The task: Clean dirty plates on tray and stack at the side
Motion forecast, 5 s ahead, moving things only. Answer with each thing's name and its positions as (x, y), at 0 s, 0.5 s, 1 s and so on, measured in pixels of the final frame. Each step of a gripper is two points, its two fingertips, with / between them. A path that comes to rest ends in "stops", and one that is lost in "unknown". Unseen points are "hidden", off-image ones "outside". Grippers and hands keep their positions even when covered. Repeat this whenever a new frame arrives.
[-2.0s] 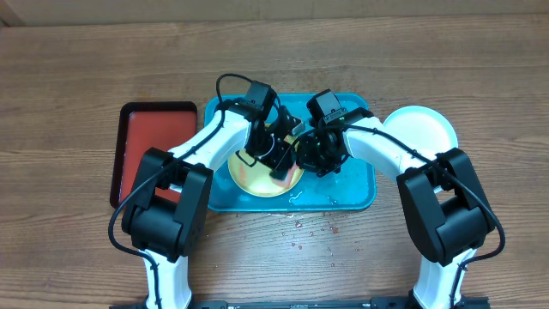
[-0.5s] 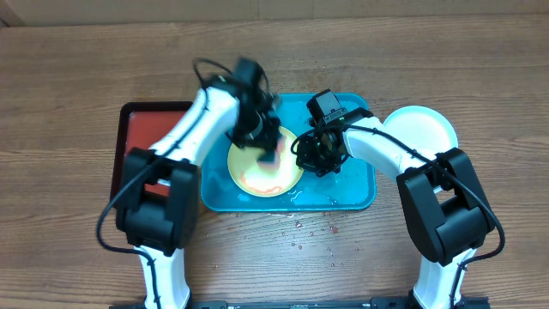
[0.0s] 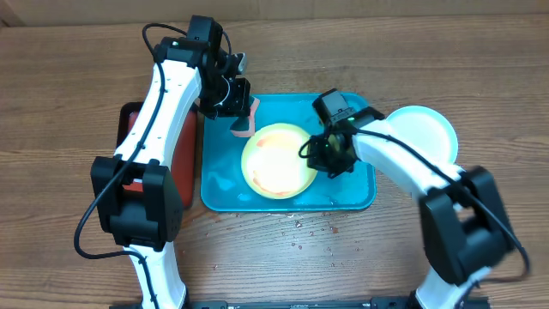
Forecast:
yellow plate: (280, 160) (315, 136) (341, 124) (337, 113) (334, 101) (336, 92) (337, 93) (330, 106) (378, 125) (419, 125) (417, 139)
pink and dark green sponge: (244, 118) (241, 119) (241, 119) (240, 119) (240, 119) (239, 119) (239, 119) (239, 119) (239, 119) (238, 122) (228, 129)
robot's left gripper: (246, 113)/(247, 113) (243, 114)/(244, 114) (243, 114)/(243, 114) (243, 114)/(243, 114) (242, 114)/(243, 114) (241, 114)/(241, 114) (241, 114)/(241, 114) (241, 114)/(241, 114) (241, 114)/(241, 114) (241, 115)/(241, 115) (231, 125)/(231, 125)
robot's right gripper: (318, 167)/(318, 167) (355, 144)/(355, 144) (379, 134)/(379, 134) (381, 131)/(381, 131) (356, 118)/(357, 118) (363, 112)/(363, 112) (363, 112)/(363, 112) (357, 121)/(357, 121) (405, 140)/(405, 140) (454, 157)/(454, 157) (433, 161)/(450, 176)

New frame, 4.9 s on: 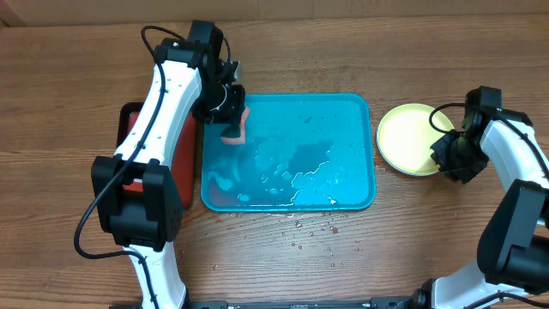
pink and dark green sponge: (235, 126) (202, 142) (169, 158) stops
robot's left gripper: (236, 121)/(236, 121) (173, 127)/(173, 127) (155, 147)/(165, 146) (122, 126)/(167, 123) (78, 22)/(142, 16) (83, 23)/(145, 17) stops
robot's right gripper: (442, 165)/(450, 173) (401, 125)/(429, 147) (348, 133)/(385, 144) (347, 126)/(386, 136) (355, 38)/(407, 39) (356, 30)/(411, 27) (347, 30)/(404, 10) (363, 110)/(418, 82) (360, 183)/(405, 160) (359, 192)/(401, 171) (359, 192)/(401, 171)

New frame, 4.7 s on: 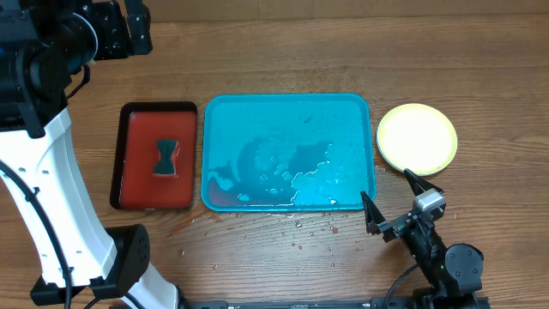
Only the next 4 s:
robot's left gripper: (84, 24)/(146, 17) (84, 23)/(146, 17) (47, 59)/(123, 53) (91, 144)/(156, 145) (140, 174)/(189, 175) (146, 180)/(193, 182) stops

